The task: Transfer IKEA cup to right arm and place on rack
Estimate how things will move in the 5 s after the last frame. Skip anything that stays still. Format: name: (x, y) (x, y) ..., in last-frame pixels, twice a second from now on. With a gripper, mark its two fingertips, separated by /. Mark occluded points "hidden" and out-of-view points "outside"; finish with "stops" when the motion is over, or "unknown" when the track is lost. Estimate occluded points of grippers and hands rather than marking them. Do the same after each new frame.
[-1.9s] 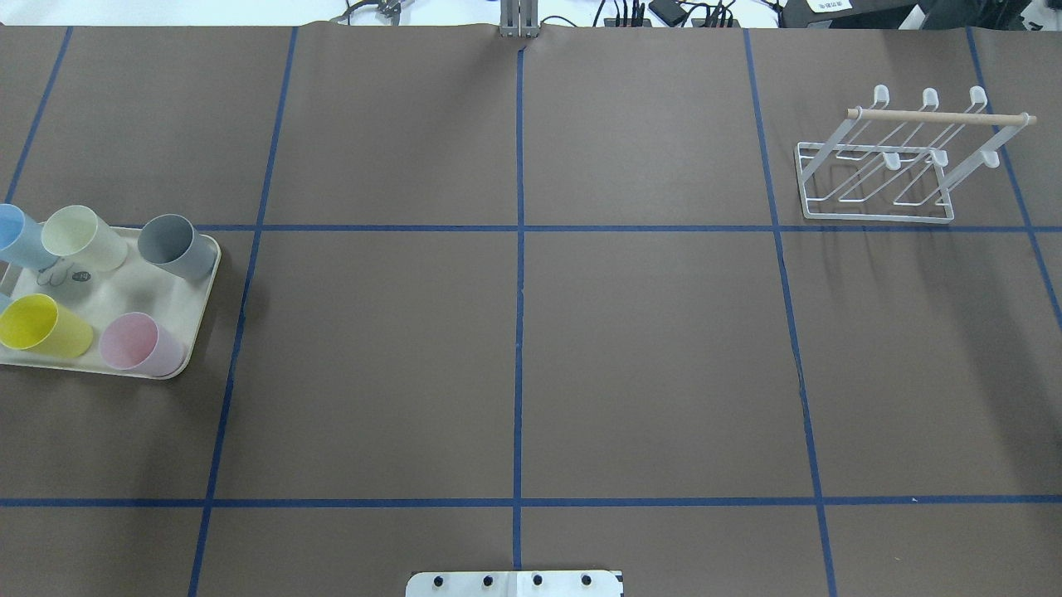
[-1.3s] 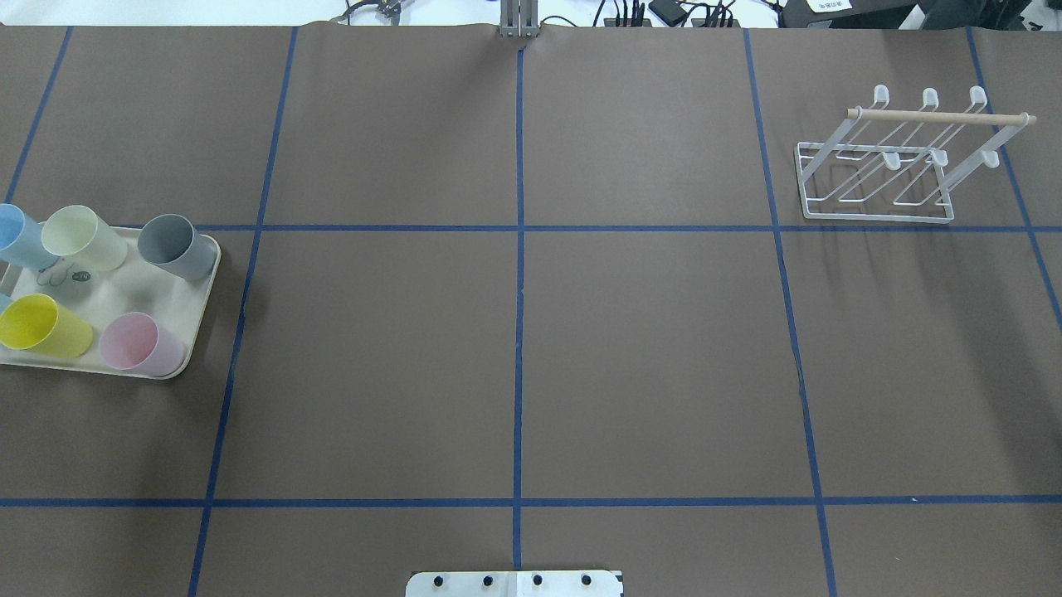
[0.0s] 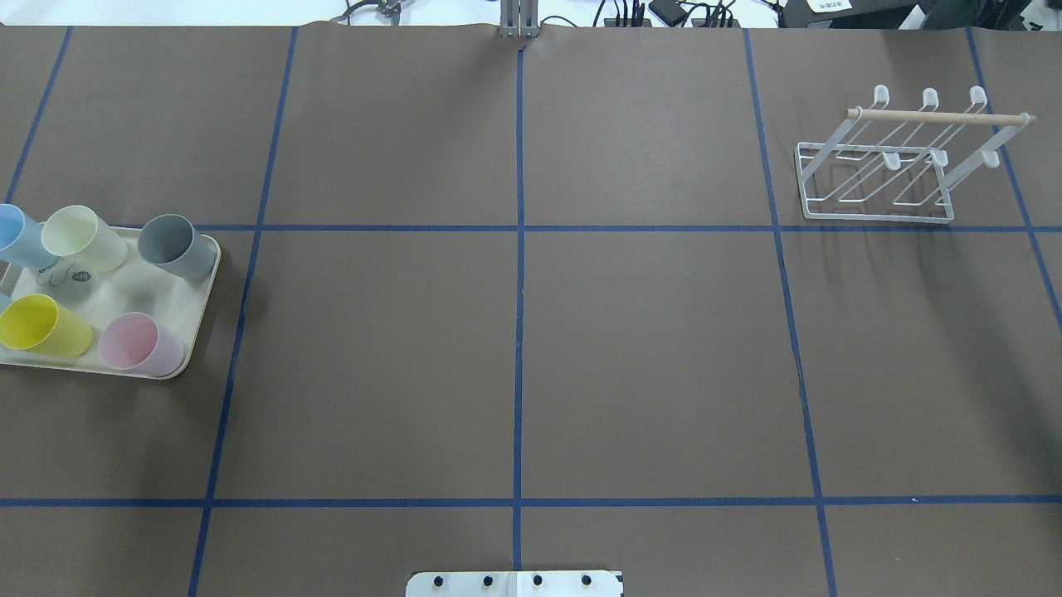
robot's right gripper: outside outside outside outside (1015, 172)/outside (876, 185)/(940, 184) (851, 189)/(915, 189) stops

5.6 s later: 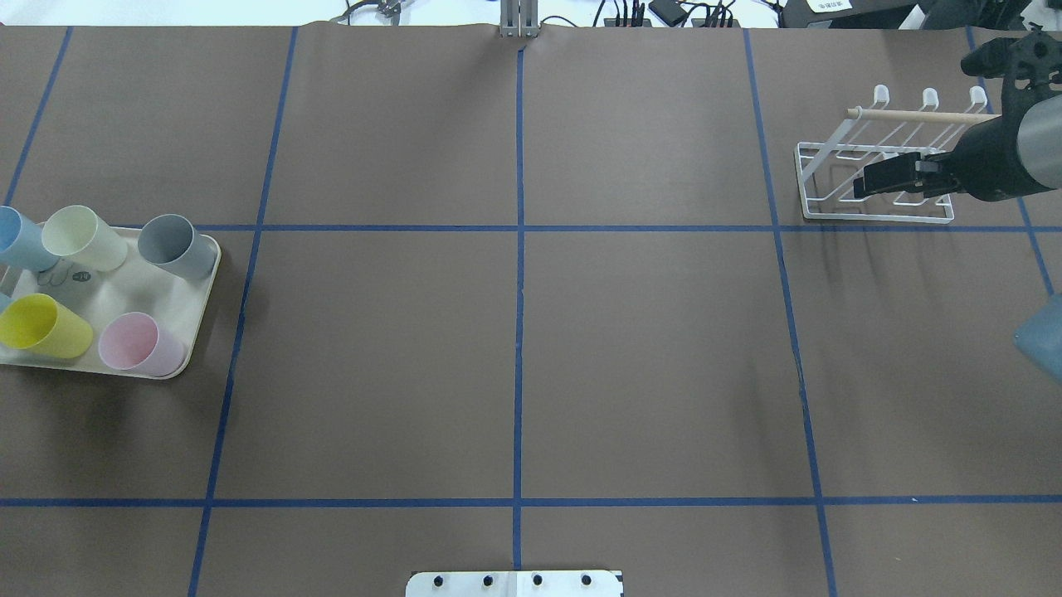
light blue plastic cup: (20, 239) (25, 191) (30, 144) (54, 104) (209, 115) (345, 133) (402, 143) (409, 146) (393, 161) (399, 176) (418, 192)
robot's left gripper: outside outside outside outside (153, 113)/(154, 113) (297, 136)/(298, 135) (371, 159)/(372, 158) (375, 160)/(375, 159) (379, 175)/(379, 173) (372, 192)/(372, 191) (403, 219)/(403, 218)
robot's right gripper: (854, 190)/(919, 189) (839, 184)/(903, 181) (787, 181)/(843, 177) (697, 167)/(745, 192) (607, 131)/(650, 181) (538, 102)/(574, 175) (503, 98)/(538, 177) (500, 82)/(525, 169) (504, 73)/(522, 160) (523, 113)/(551, 169) (567, 121)/(602, 154)

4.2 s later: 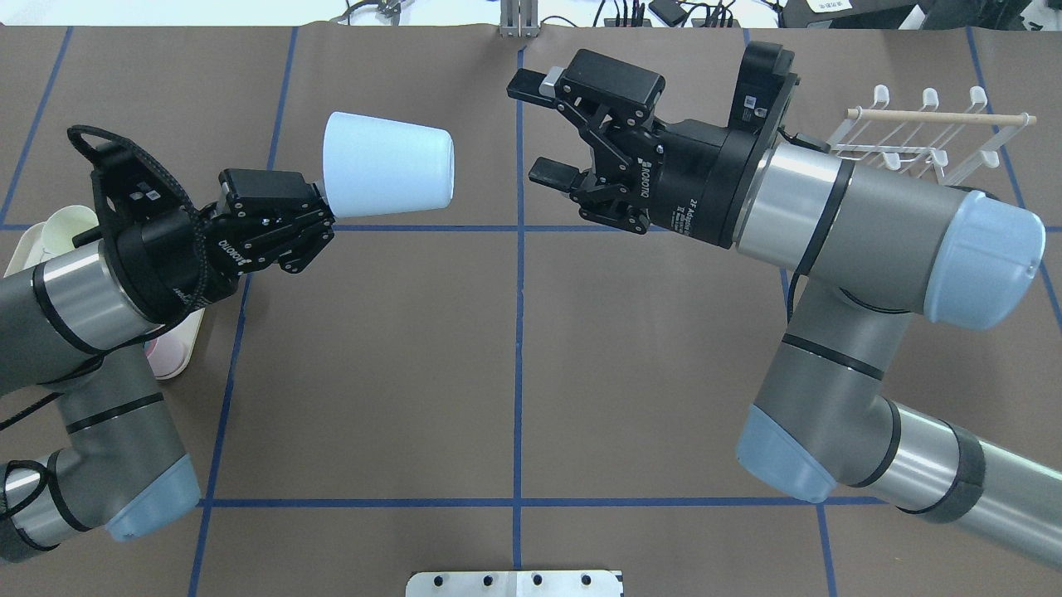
light blue plastic cup: (387, 166) (406, 181) (425, 197) (442, 208) (451, 183) (459, 163) (464, 180) (504, 200) (511, 205) (519, 211) (528, 216)
robot's left gripper: (374, 180)/(374, 179) (379, 202)/(379, 200) (410, 228)/(411, 226) (399, 200)/(401, 199) (421, 161)/(422, 160) (407, 167)/(409, 166) (414, 179)/(416, 177) (451, 201)/(453, 199) (469, 209)/(471, 207) (473, 214)/(476, 213) (479, 220)/(481, 218)
robot's right gripper: (509, 85)/(529, 164) (533, 121)/(563, 165) (579, 126)/(617, 148) (582, 152)/(629, 121) (581, 185)/(624, 122) (552, 267)/(580, 187) (540, 285)/(568, 202) (538, 284)/(567, 202) (536, 288)/(565, 205) stops

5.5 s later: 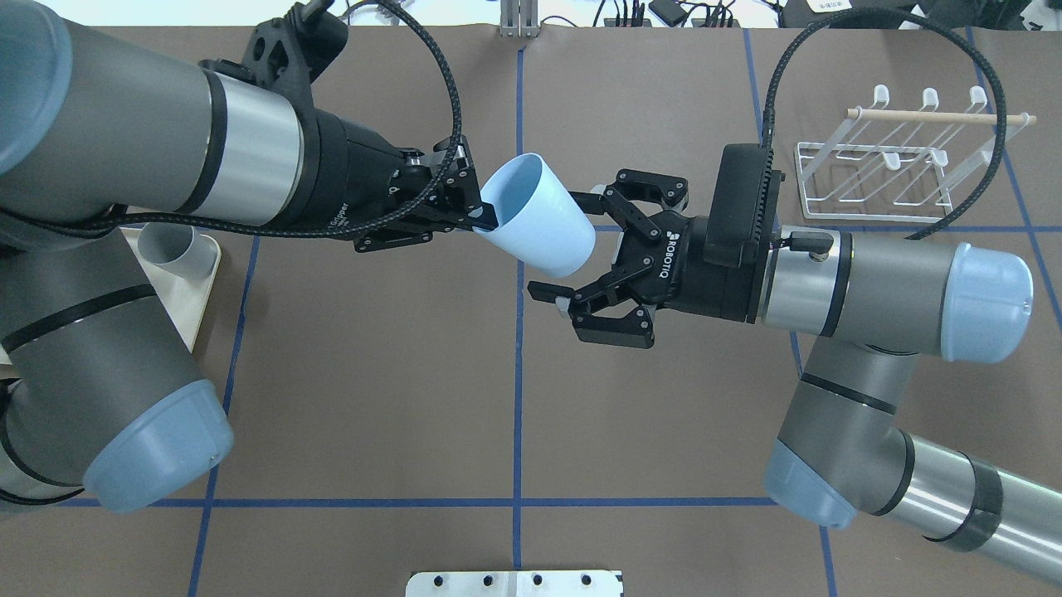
light blue plastic cup: (534, 216) (534, 216) (534, 220) (533, 220) (585, 160) (669, 65) hidden hidden hidden hidden hidden
robot's left gripper: (487, 220)/(489, 218) (488, 220)/(490, 218) (489, 218)/(491, 217) (460, 224)/(506, 195) (394, 207)/(466, 168) (309, 191)/(377, 172) (288, 188)/(355, 173) stops
robot's right gripper: (528, 286)/(556, 203) (526, 284)/(554, 207) (522, 278)/(545, 219) (522, 276)/(545, 218) (546, 243)/(571, 190) (668, 107)/(697, 64) (781, 4)/outside outside outside outside (984, 22)/outside

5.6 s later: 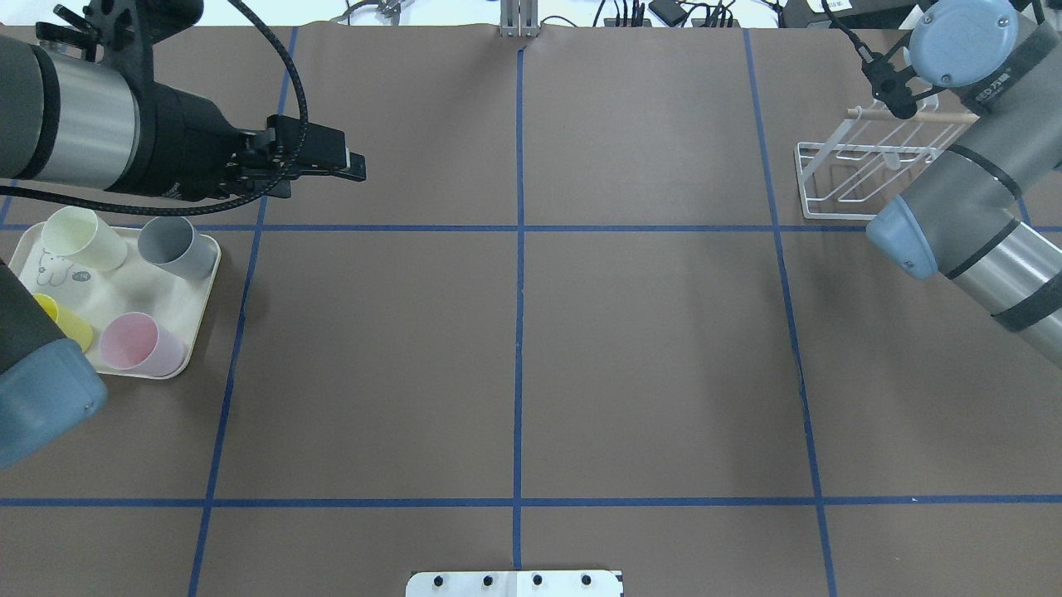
robot's right gripper: (986, 51)/(957, 12) (984, 55)/(956, 17) (978, 69)/(950, 32) (978, 75)/(950, 37) (983, 59)/(953, 23) (994, 56)/(962, 21) (991, 68)/(960, 33) (979, 78)/(948, 43) (980, 79)/(946, 41) (982, 82)/(939, 33) (973, 58)/outside

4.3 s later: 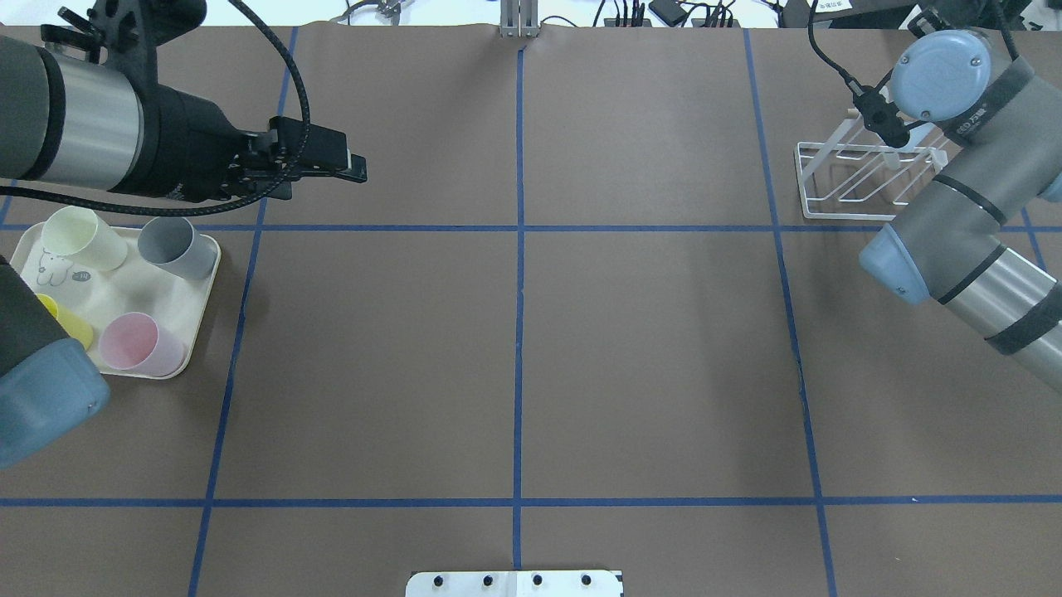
robot's left gripper: (293, 188)/(361, 172) (293, 187)/(361, 171) (277, 179)/(345, 167) (149, 173)/(217, 189) (20, 127)/(91, 163) outside outside outside outside outside outside
robot's right gripper: (983, 84)/(940, 35) (976, 69)/(935, 16) (955, 62)/outside (843, 109)/(889, 30) (696, 134)/(759, 74) (640, 157)/(706, 103) (638, 161)/(703, 108) (639, 166)/(704, 112) stops

